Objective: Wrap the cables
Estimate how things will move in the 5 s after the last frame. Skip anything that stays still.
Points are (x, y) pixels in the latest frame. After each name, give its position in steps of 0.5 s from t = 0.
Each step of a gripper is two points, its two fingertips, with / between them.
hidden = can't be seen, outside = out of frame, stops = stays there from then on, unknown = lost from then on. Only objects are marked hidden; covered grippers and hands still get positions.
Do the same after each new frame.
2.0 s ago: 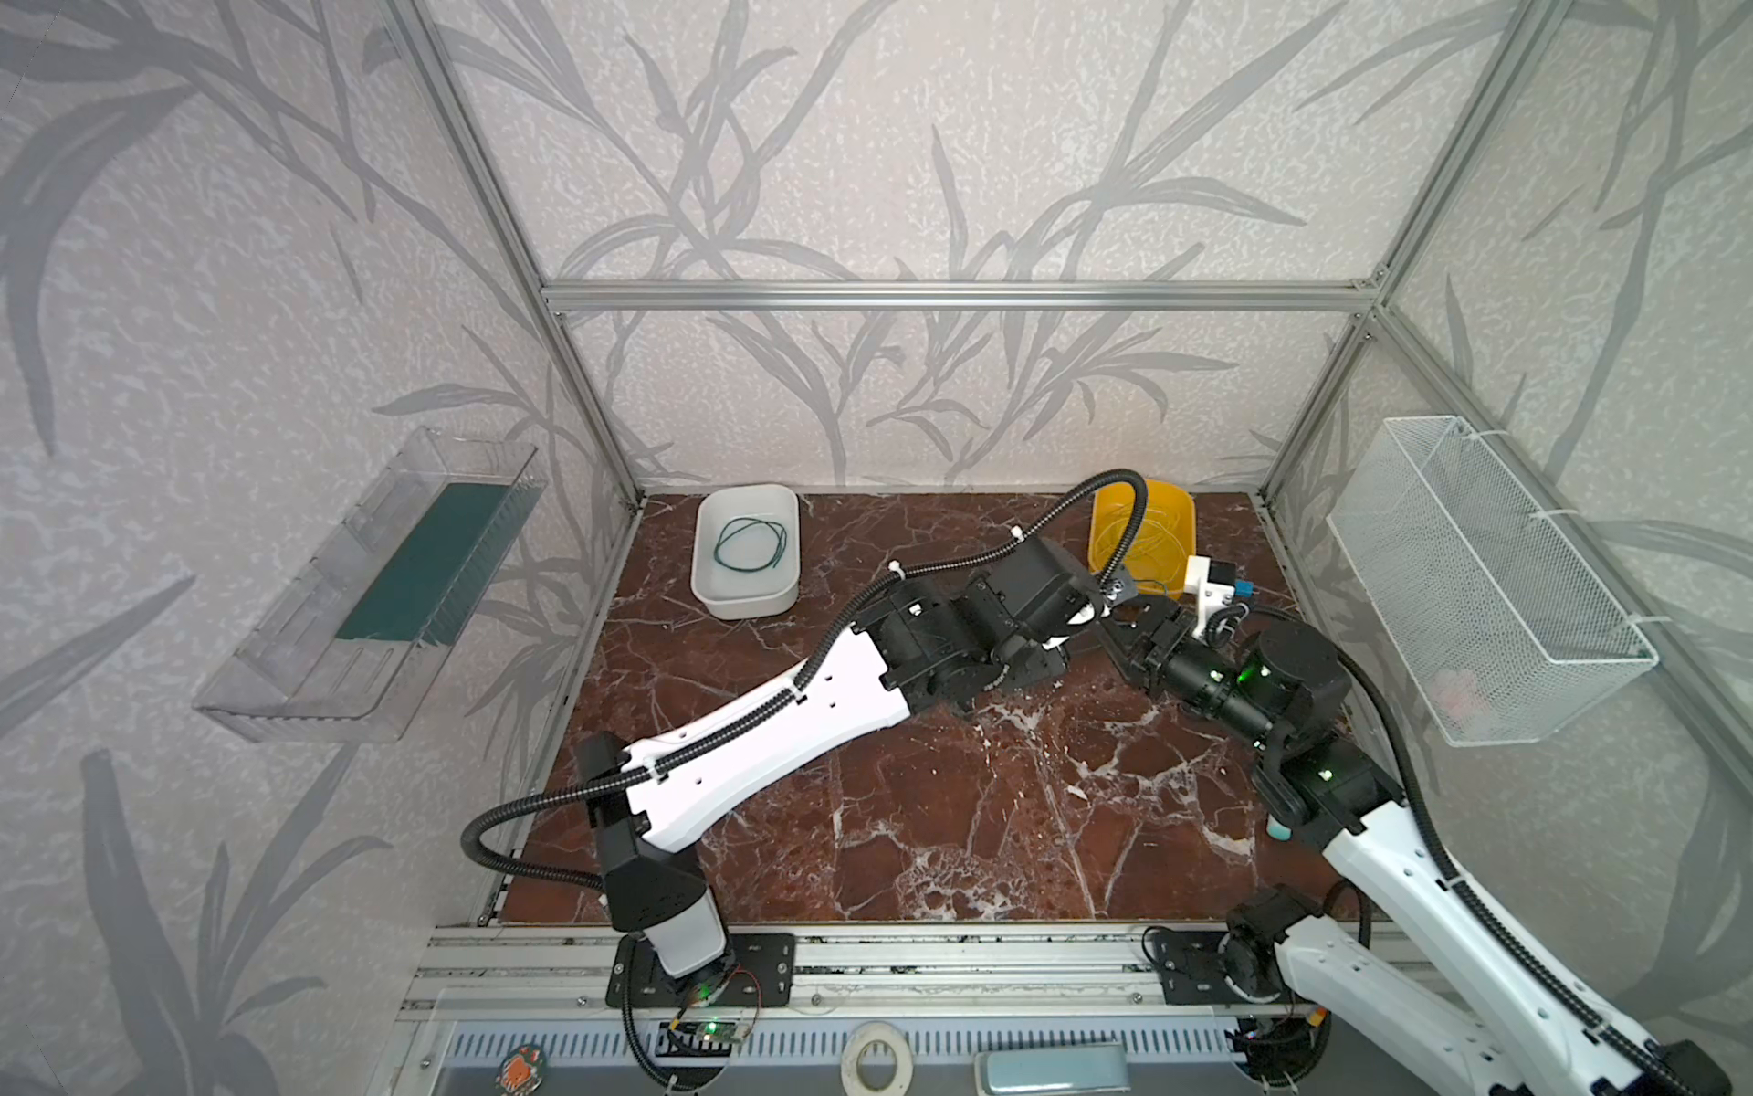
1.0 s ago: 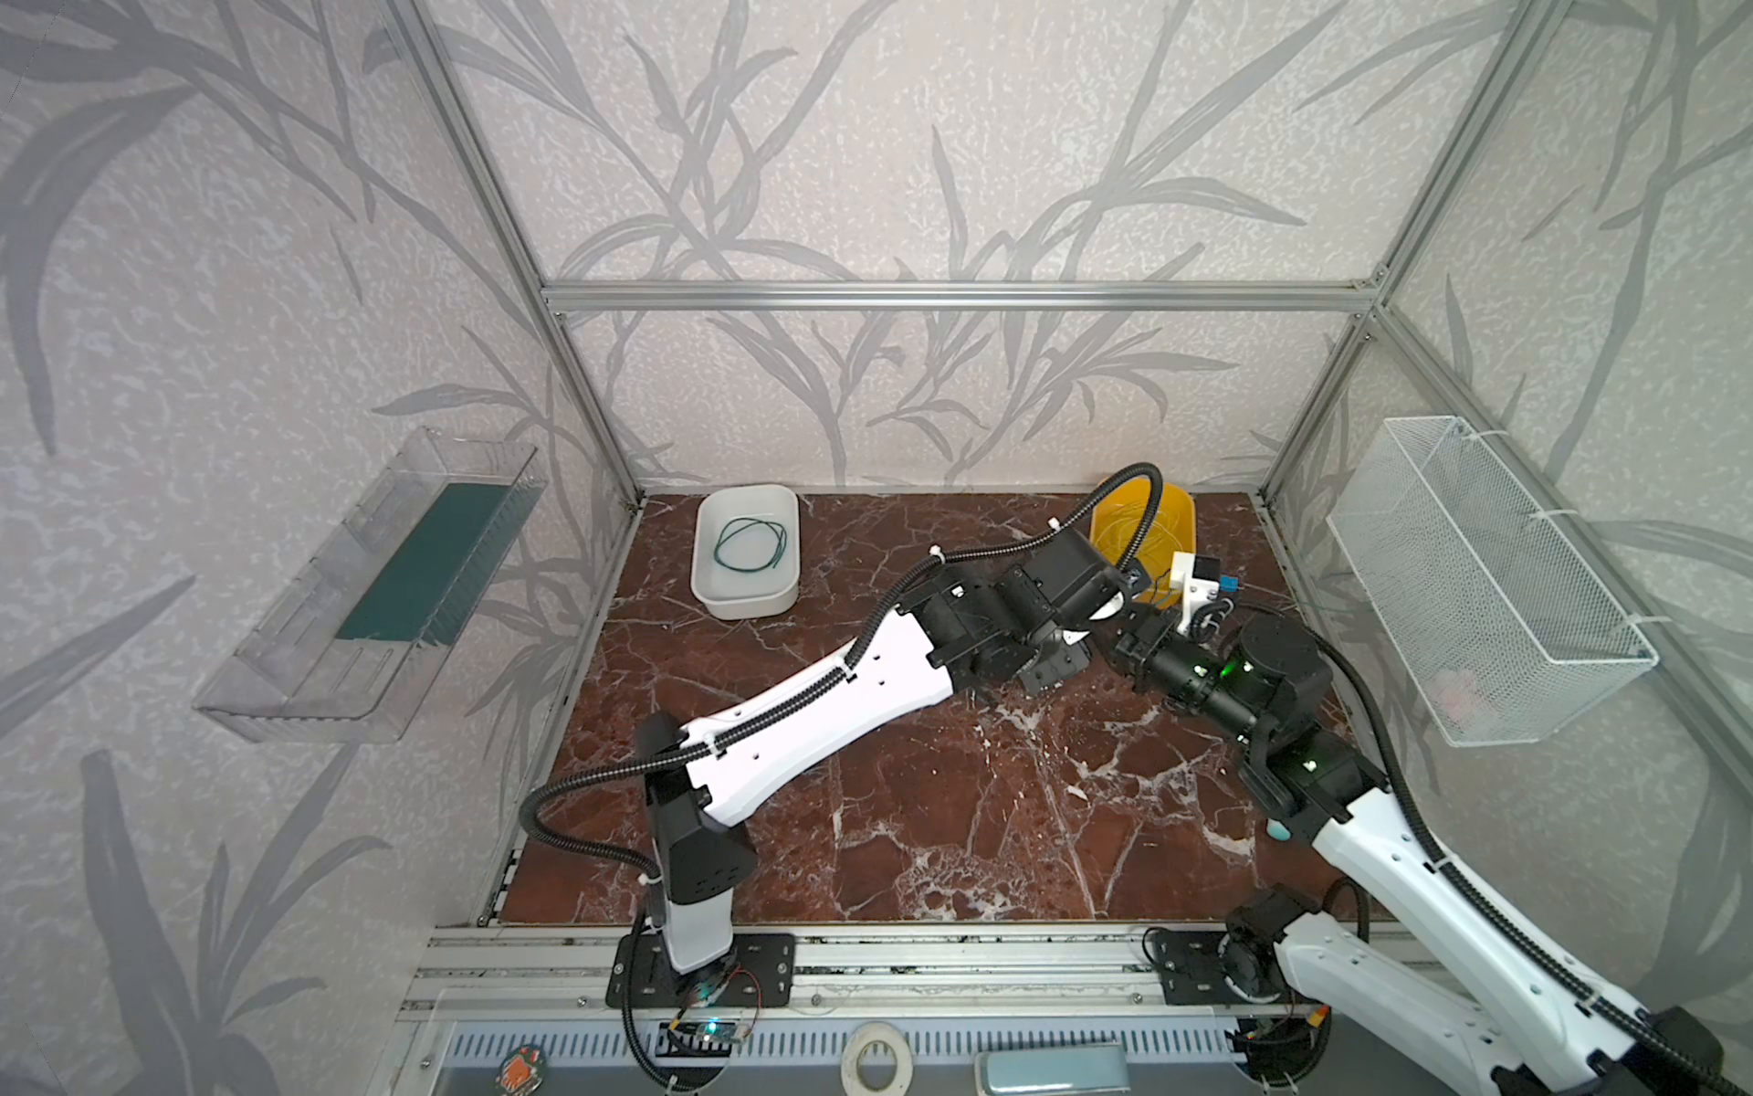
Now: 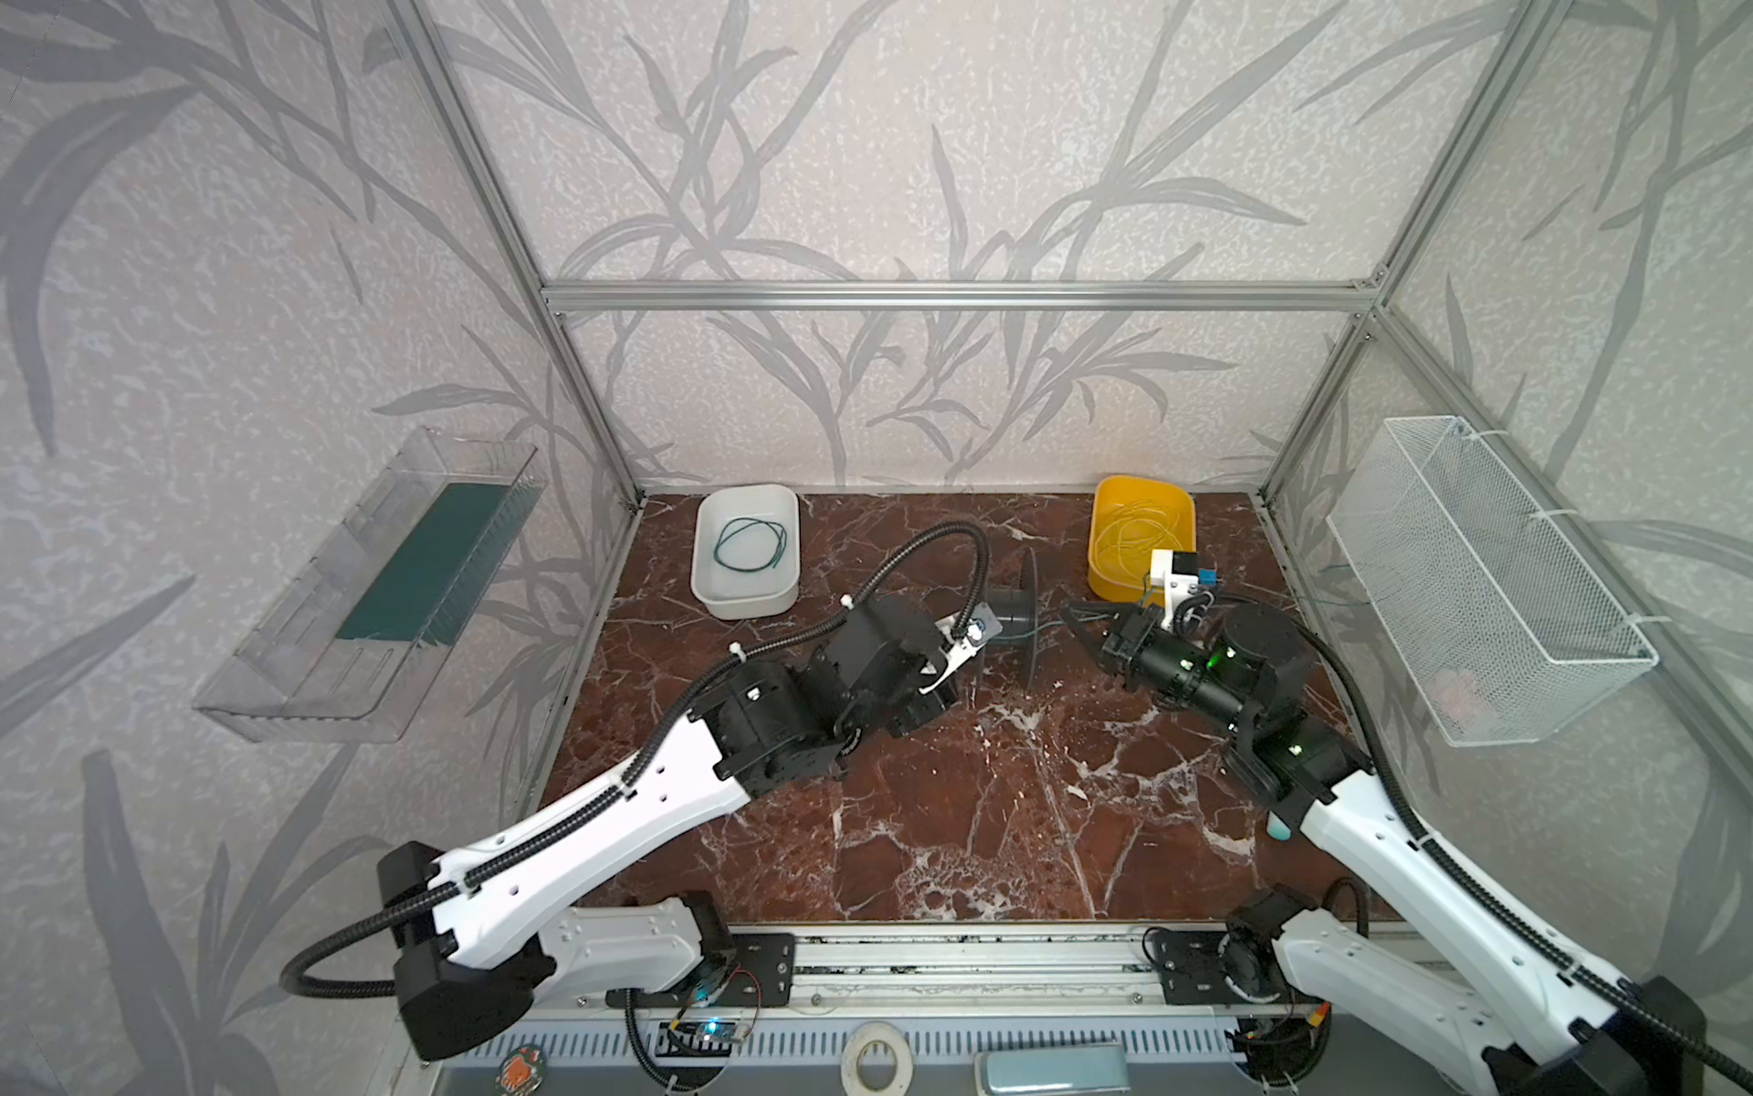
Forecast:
thin green cable: (1074, 619) (1074, 619) (1079, 616) (1079, 605) (1086, 586) (1090, 573) (1077, 572) (1065, 559) stops
robot's left gripper: (921, 628)/(948, 673) (941, 627)/(964, 666) (957, 639)/(970, 665) (967, 658)/(968, 660) (994, 630)/(995, 631) (1010, 643)/(1011, 644) (1012, 648)/(1013, 649) (977, 628)/(1008, 663) (957, 608)/(994, 632) (974, 603)/(1016, 625) (989, 606)/(1026, 627)
robot's right gripper: (1060, 605)/(1060, 606) (1053, 611)/(1053, 612) (1057, 610)/(1058, 611) (1059, 608)/(1059, 610) (1063, 592)/(1068, 609) (1053, 603)/(1062, 613) (1046, 589)/(1047, 590) (1036, 576)/(1037, 576) (1040, 553)/(1041, 553) stops

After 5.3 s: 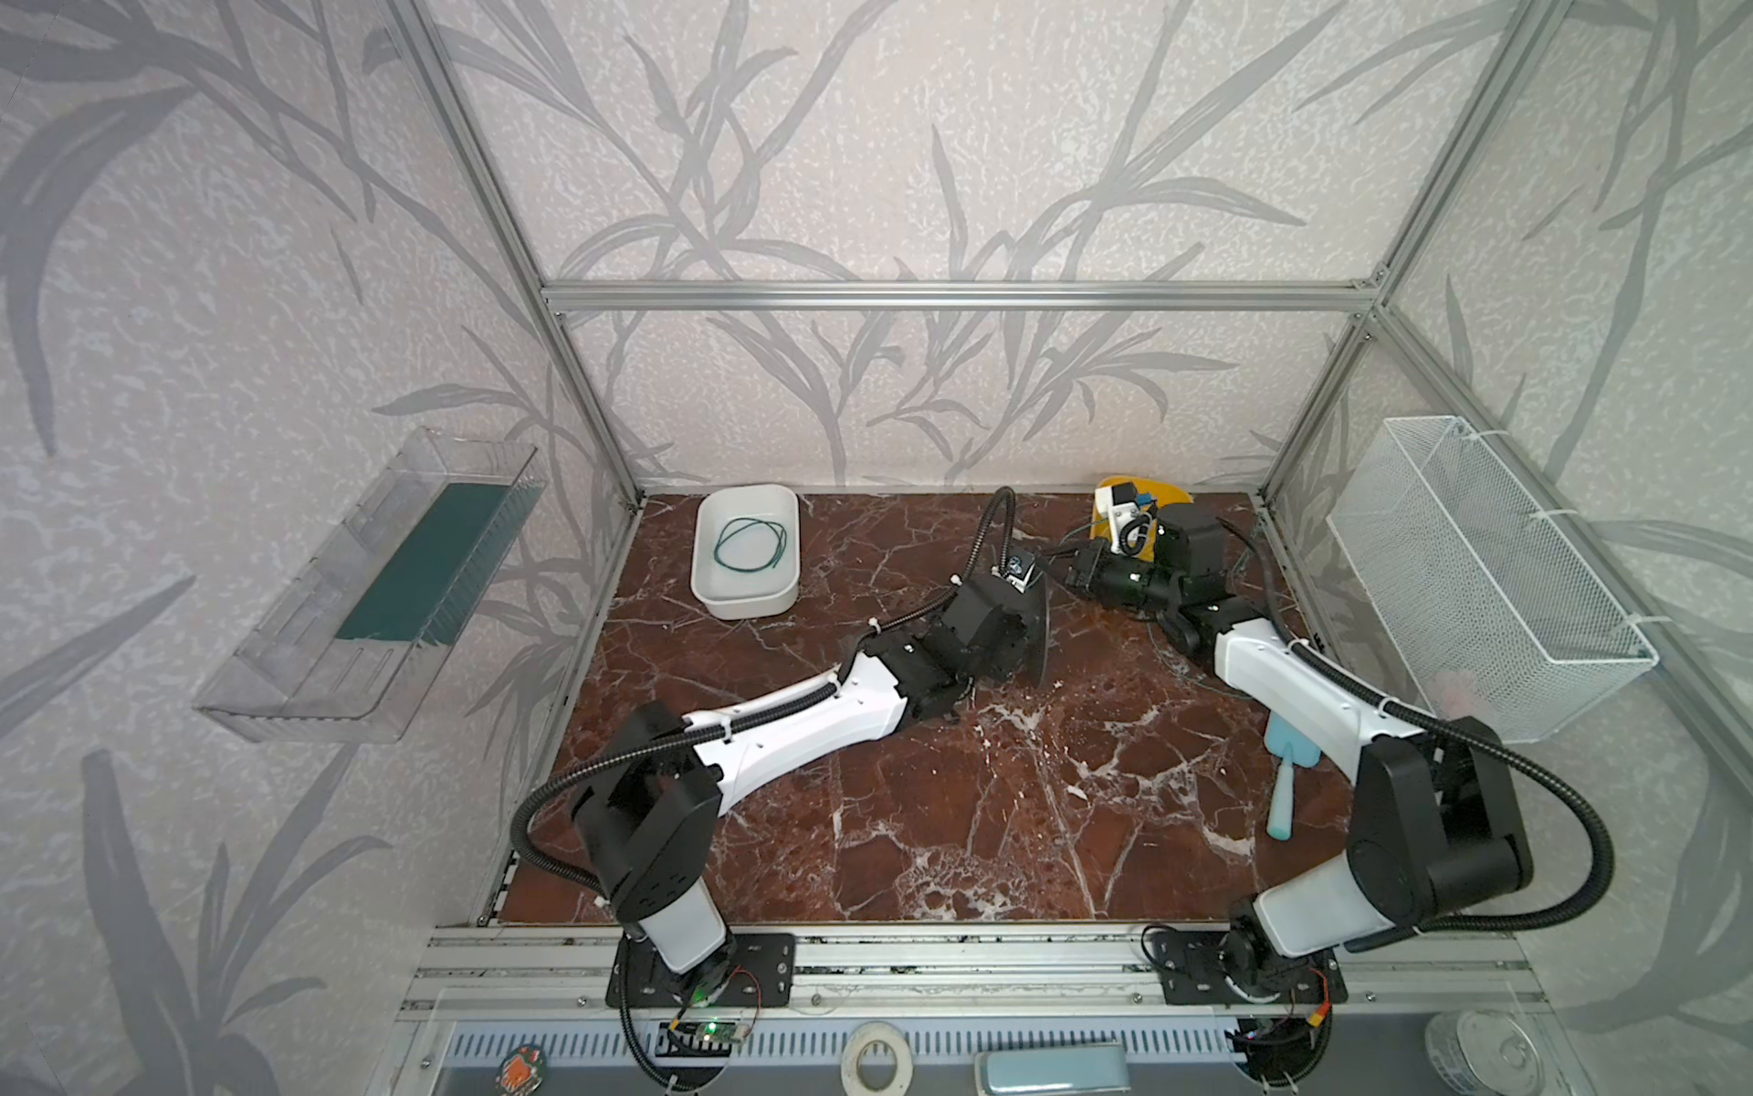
grey spool: (1019, 619) (1020, 619) (1019, 619) (1019, 619) (1019, 619) (1017, 619) (1016, 619) (1013, 621) (989, 627) (943, 625) (917, 643)
thin green cable: (1052, 559) (1050, 561) (1049, 562) (1049, 562) (1049, 562) (1049, 562) (1049, 562) (1044, 563) (1021, 562) (983, 559) (960, 556)
robot's left gripper: (980, 604)/(1013, 622) (970, 596)/(999, 613) (979, 599)/(1017, 621) (984, 609)/(1015, 621) (984, 615)/(1007, 622) (981, 628)/(1003, 636) (984, 622)/(1004, 629) (991, 621)/(993, 622) (959, 634)/(960, 635) (897, 640)/(898, 641) (869, 654)/(870, 655)
robot's right gripper: (1035, 556)/(1036, 556) (1034, 564)/(1035, 565) (1034, 563)/(1035, 564) (1034, 562)/(1035, 563) (1034, 562)/(1035, 563) (1034, 562)/(1035, 563) (1034, 561)/(1035, 562) (1031, 566)/(1032, 567) (1007, 570)/(1010, 573) (994, 548)/(1006, 560) (990, 545)/(1002, 555)

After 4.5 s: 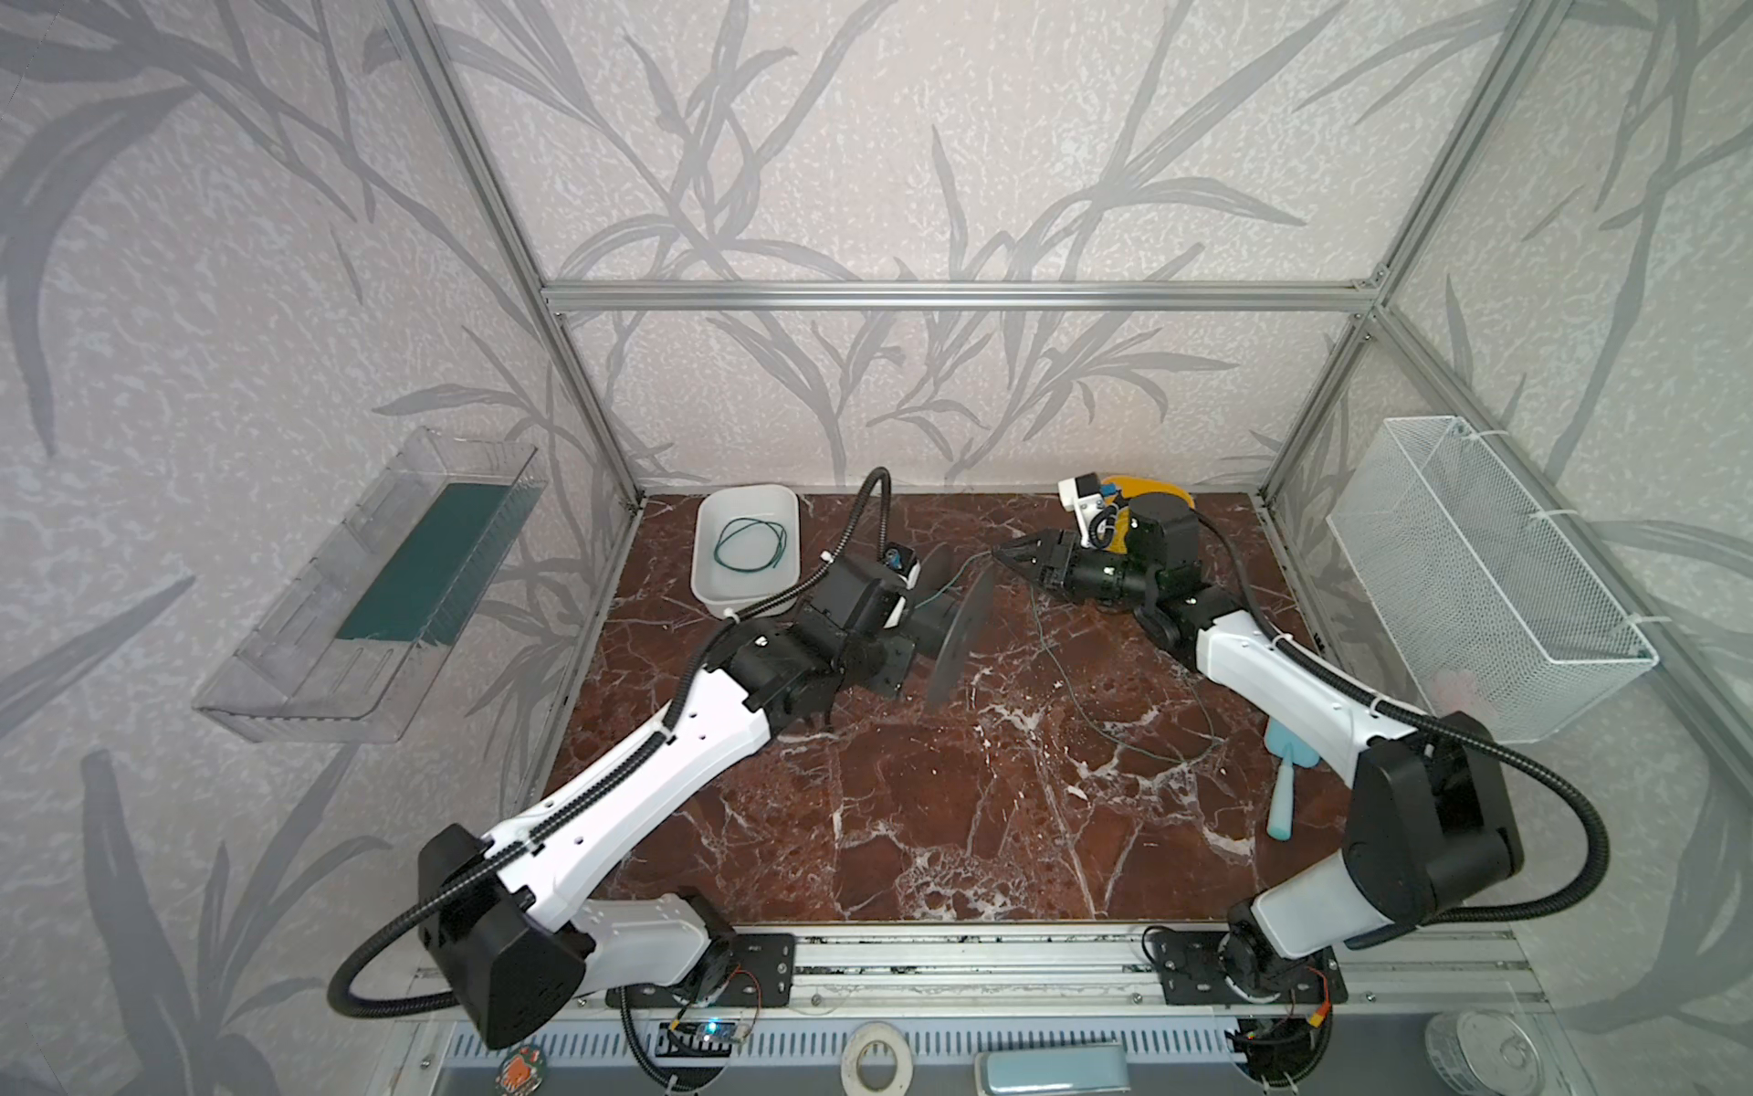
grey spool: (939, 625) (915, 644) (909, 647) (899, 651) (899, 654) (904, 655) (907, 653) (907, 652) (898, 670) (897, 681) (902, 684)
thin green cable: (981, 559) (959, 556) (944, 568) (934, 576) stops
robot's left gripper: (891, 640)/(892, 640) (869, 654)/(870, 654) (865, 651)/(867, 652) (857, 657)/(859, 658) (864, 665)/(865, 666) (867, 667)/(869, 667) (862, 667)/(877, 673) (855, 656)/(883, 667) (866, 643)/(897, 655) (880, 659)/(883, 660) (872, 652)/(902, 660)
robot's right gripper: (994, 548)/(1007, 560) (987, 547)/(1000, 557) (935, 577)/(951, 584) (914, 585)/(930, 592) (921, 569)/(940, 578) (915, 578)/(916, 578) stops

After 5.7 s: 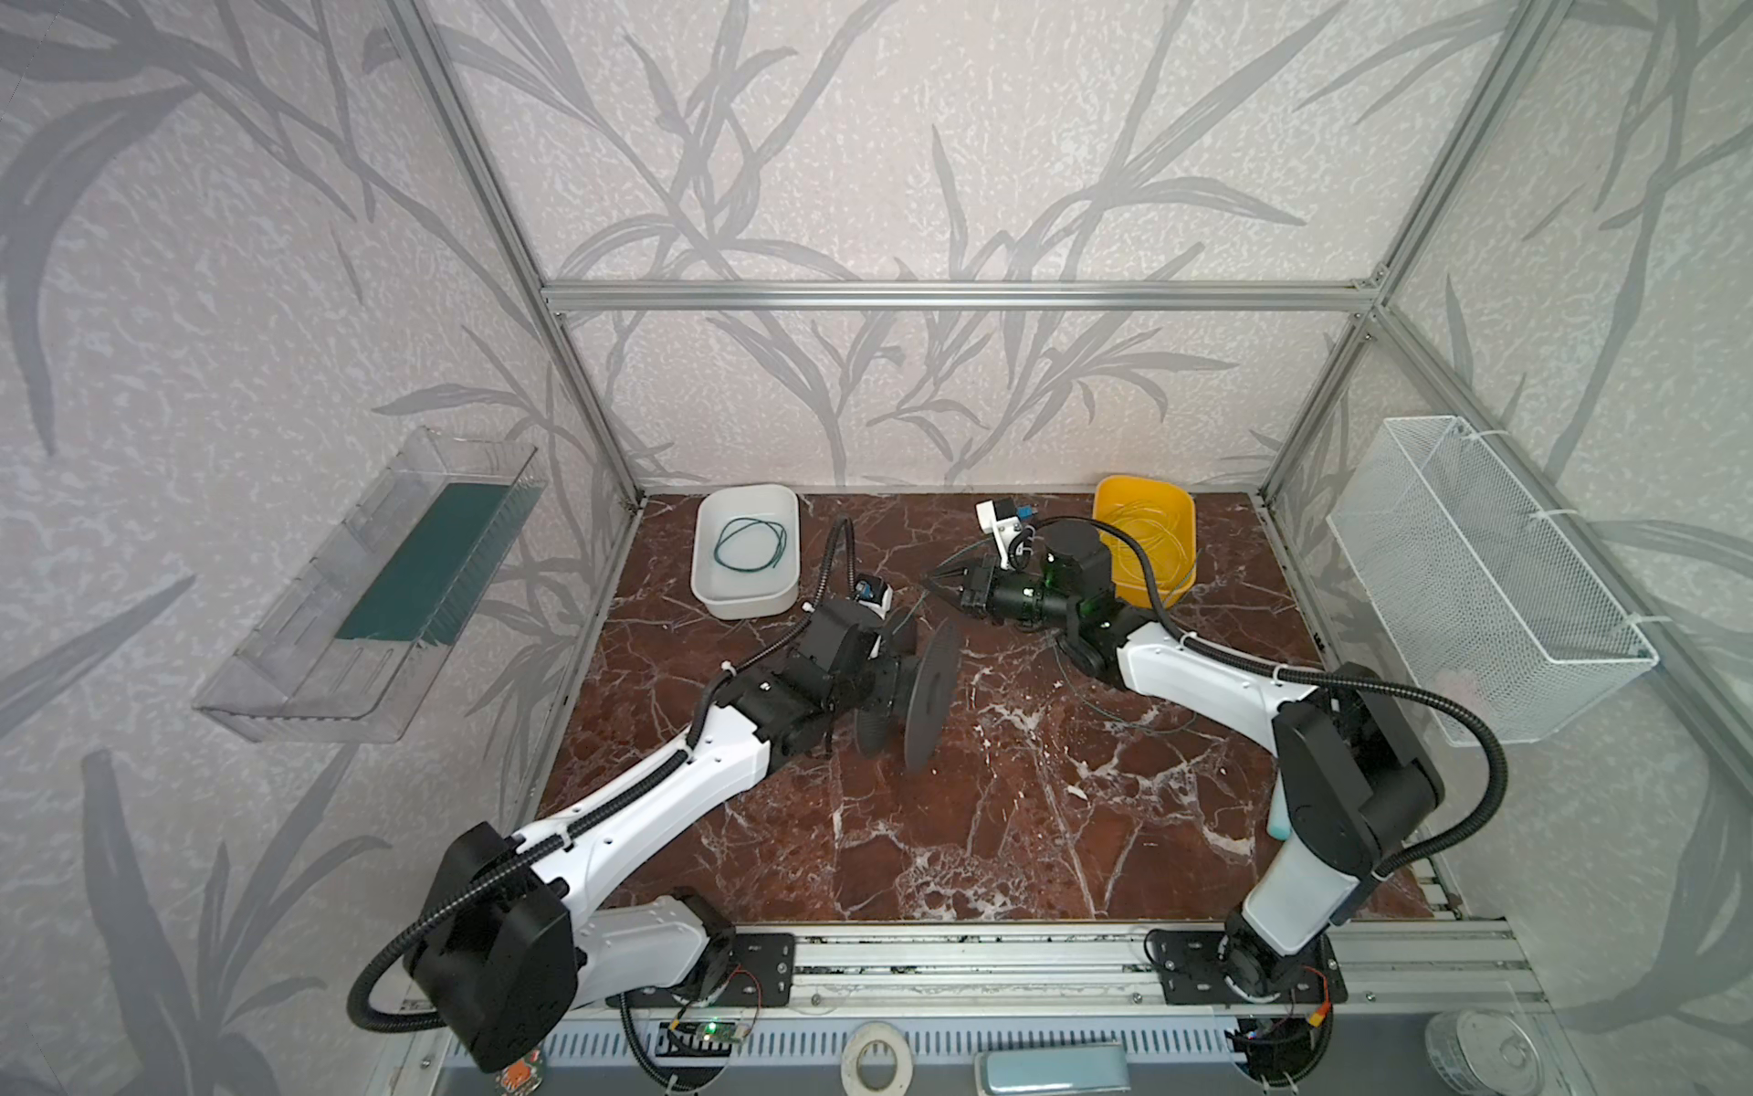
grey spool: (909, 688) (893, 699) (862, 673) (831, 650) (835, 655) (835, 663) (833, 662) (837, 573) (843, 523) (803, 475) (821, 497)
thin green cable: (931, 581) (929, 572) (942, 548) (926, 554) (926, 559) (926, 564) (937, 558) (935, 554) (909, 609) (860, 620) (876, 622)
robot's left gripper: (882, 659)/(885, 660) (873, 666)/(875, 667) (839, 631)/(842, 632) (810, 617)/(813, 618) (808, 621)/(811, 622) (809, 629)/(812, 630) (802, 629)/(805, 630) (793, 540)/(796, 540) (795, 499)/(797, 499) (749, 464)/(752, 463) (783, 476)/(786, 476)
robot's right gripper: (921, 576)/(922, 577) (916, 579)/(924, 585) (988, 579)/(1003, 581) (1009, 675)/(1040, 656) (1001, 719)/(1026, 697) (991, 730)/(1010, 713) (1002, 709)/(1004, 707) (977, 703)/(978, 703) (935, 738)/(937, 737) (911, 772)/(912, 770) (940, 723)/(941, 721)

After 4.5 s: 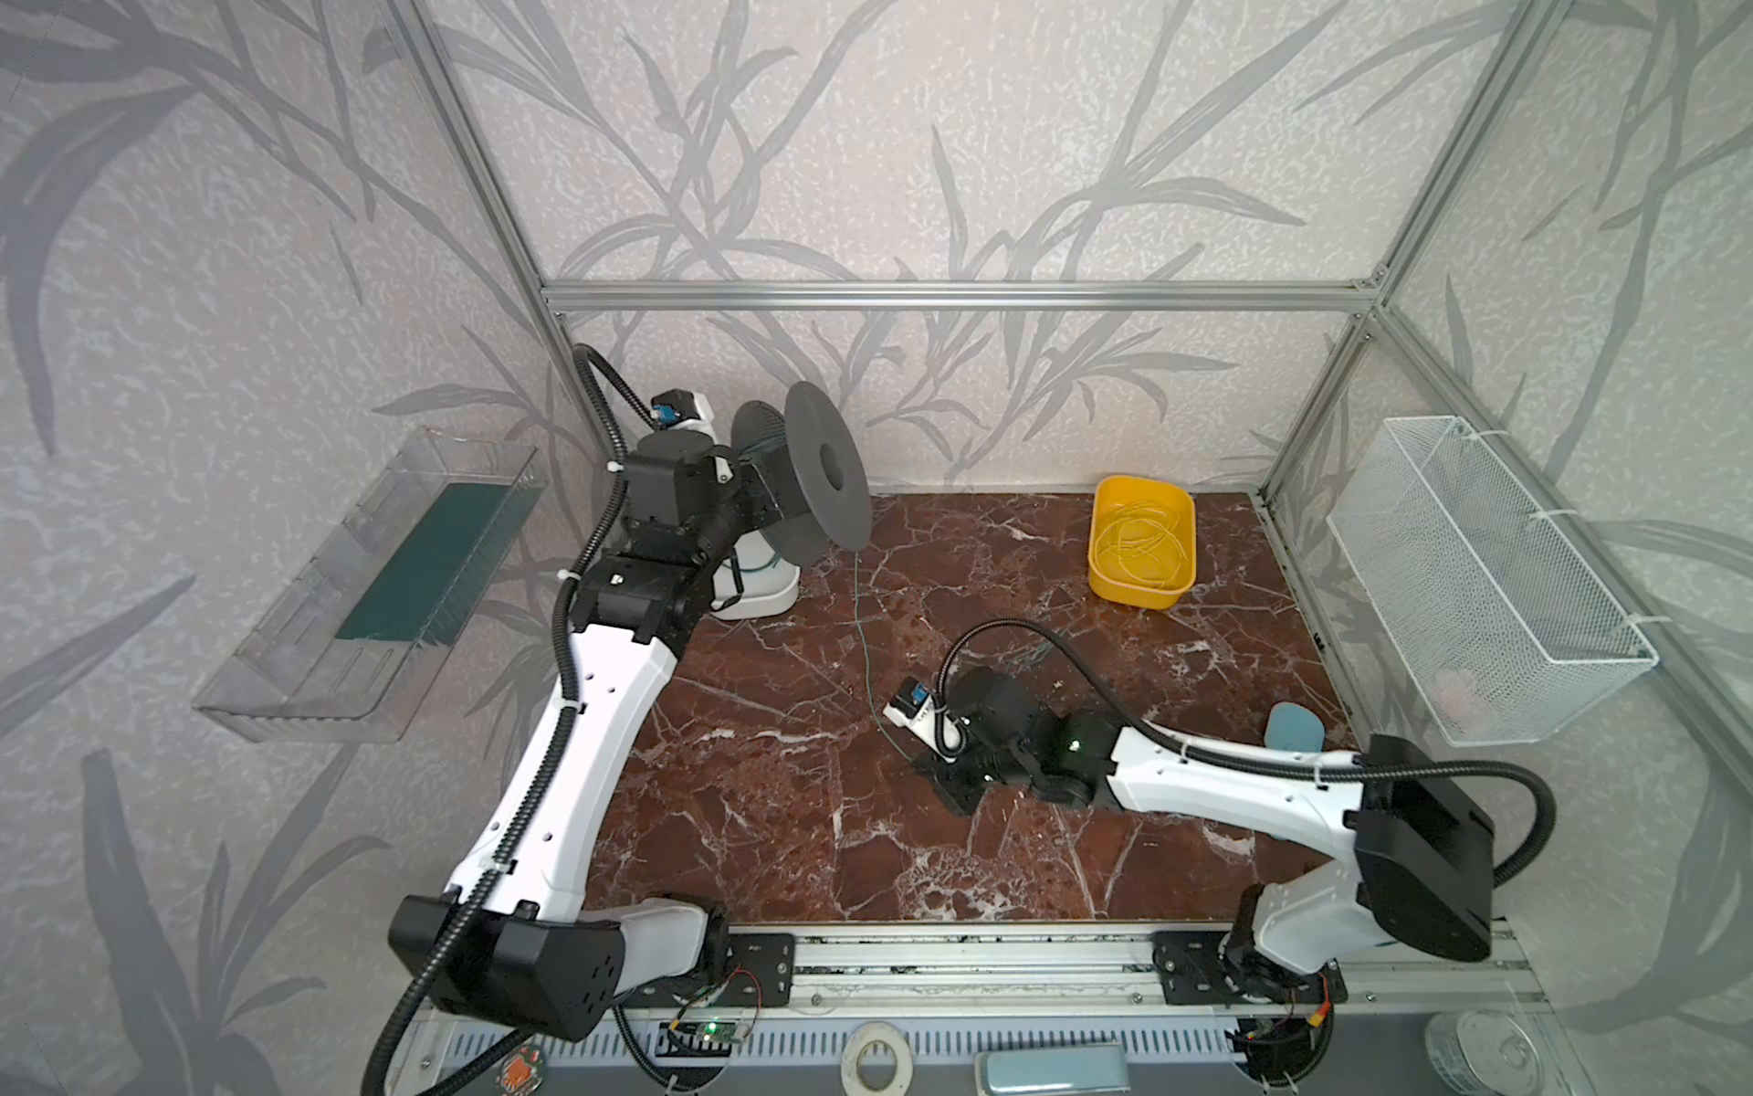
grey spool: (803, 474) (818, 492) (863, 565) (865, 631) (880, 630) (907, 597) (925, 579) (931, 586) (939, 596) stops
thin green cable: (860, 619) (872, 625) (935, 590) (959, 601) (909, 669) (920, 676) (944, 659) (965, 659) (992, 638) (993, 556) (1003, 557)
robot's left gripper: (752, 465)/(755, 464) (779, 474)/(782, 474) (832, 553)/(834, 554) (832, 622)/(834, 623) (852, 605)/(855, 607) (873, 578)/(876, 579) (884, 563)/(886, 563) (888, 566)/(891, 567) (904, 579)/(907, 579) (906, 596)/(908, 596) (903, 597)/(906, 598)
robot's right gripper: (912, 770)/(913, 768) (935, 733)/(937, 730) (977, 572)/(979, 569) (1013, 499)/(1015, 497) (965, 579)/(966, 578) (962, 624)/(964, 624) (975, 622)/(996, 624) (1013, 598)/(1041, 601) (1009, 574)/(1042, 575) (965, 565)/(995, 566) (1022, 548)/(1072, 547)

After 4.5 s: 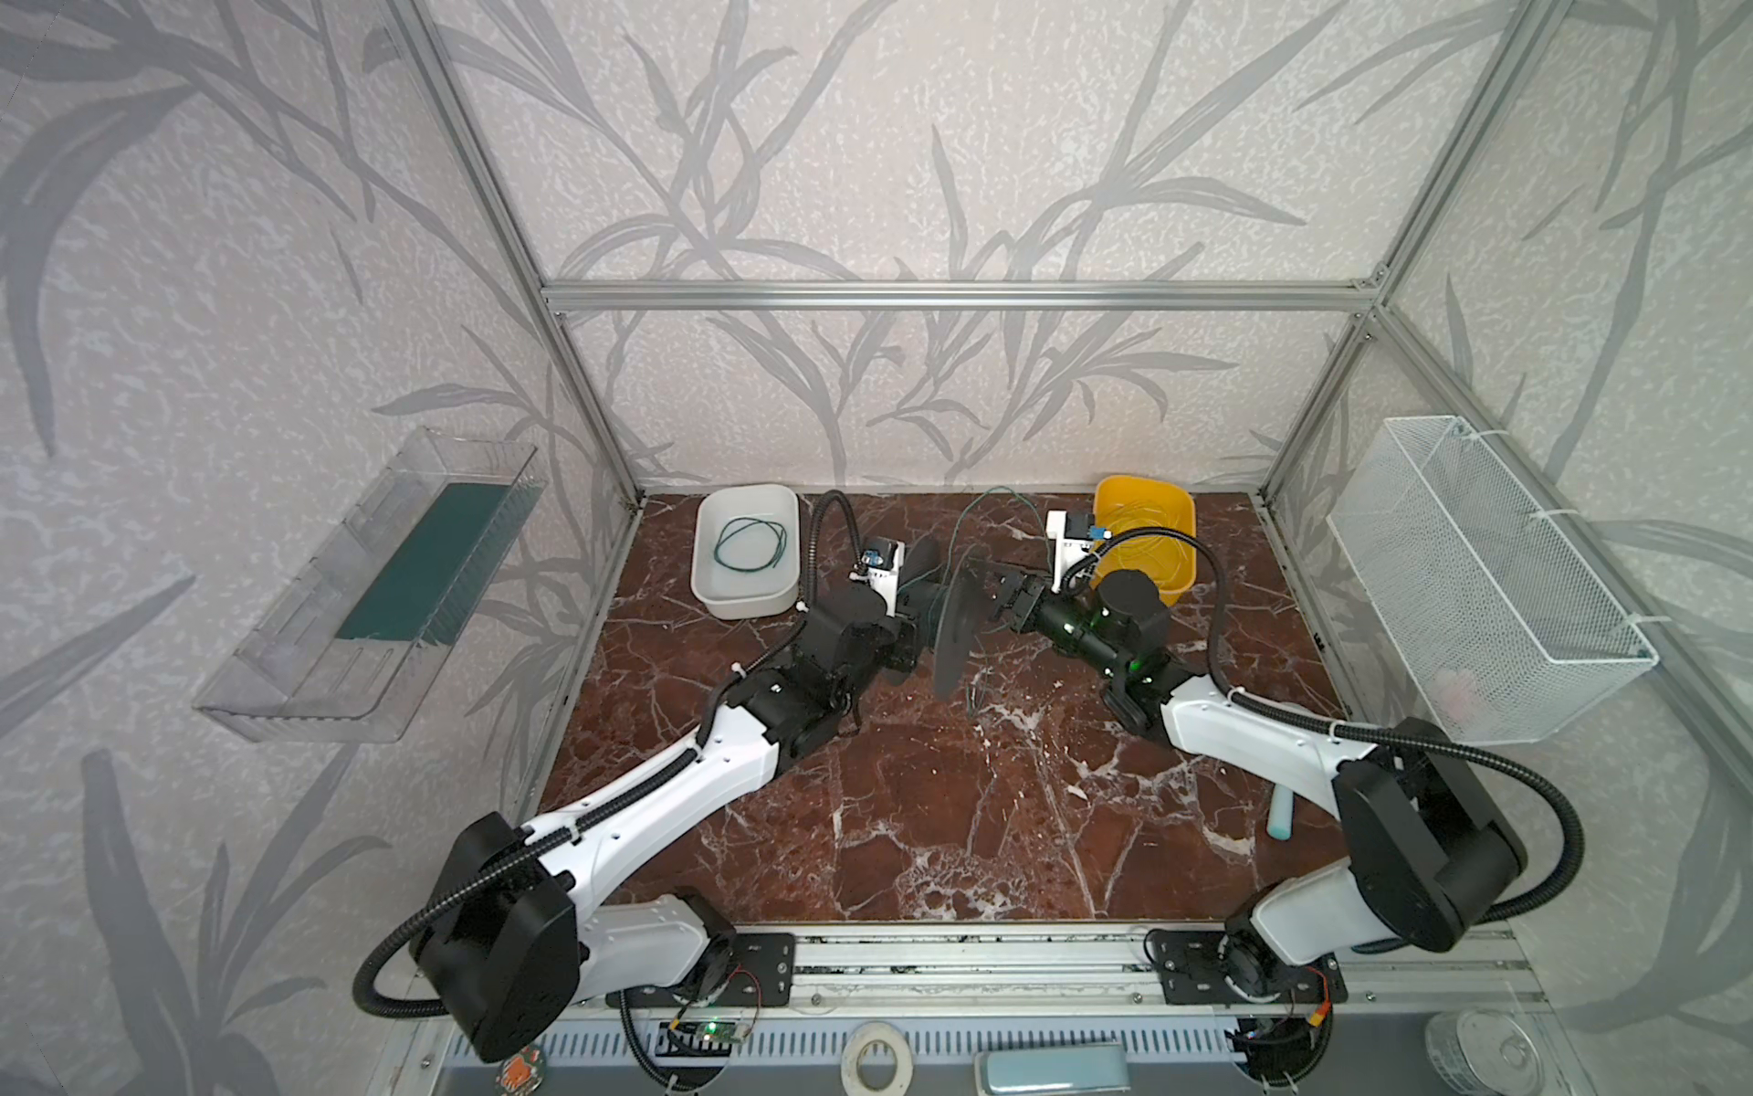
grey spool: (937, 616) (934, 609) (932, 601) (930, 585) (929, 564) (919, 554) (904, 551) (863, 452) (786, 397) (753, 386) (781, 447)
thin green cable: (991, 548) (1004, 557) (1017, 566) (1025, 555) (1030, 530) (1028, 506) (1019, 482) (991, 477) (959, 521) (918, 556) (936, 599)
robot's left gripper: (906, 597)/(908, 598) (903, 596)/(906, 596) (898, 580)/(901, 581) (887, 557)/(889, 557) (885, 537)/(887, 537) (875, 532)/(878, 532) (852, 530)/(854, 530) (800, 439)/(802, 438) (730, 392)/(732, 391) (709, 388)/(711, 387) (738, 415)/(741, 414)
robot's right gripper: (966, 562)/(996, 563) (1026, 549)/(1077, 548) (1072, 567)/(1121, 542) (1052, 682)/(1077, 674) (1003, 669)/(1026, 655) (1006, 651)/(1007, 650) (1028, 598)/(1029, 598) (1014, 655)/(1016, 655) (1041, 695)/(1043, 695) (1022, 727)/(1024, 726) (992, 769)/(993, 768)

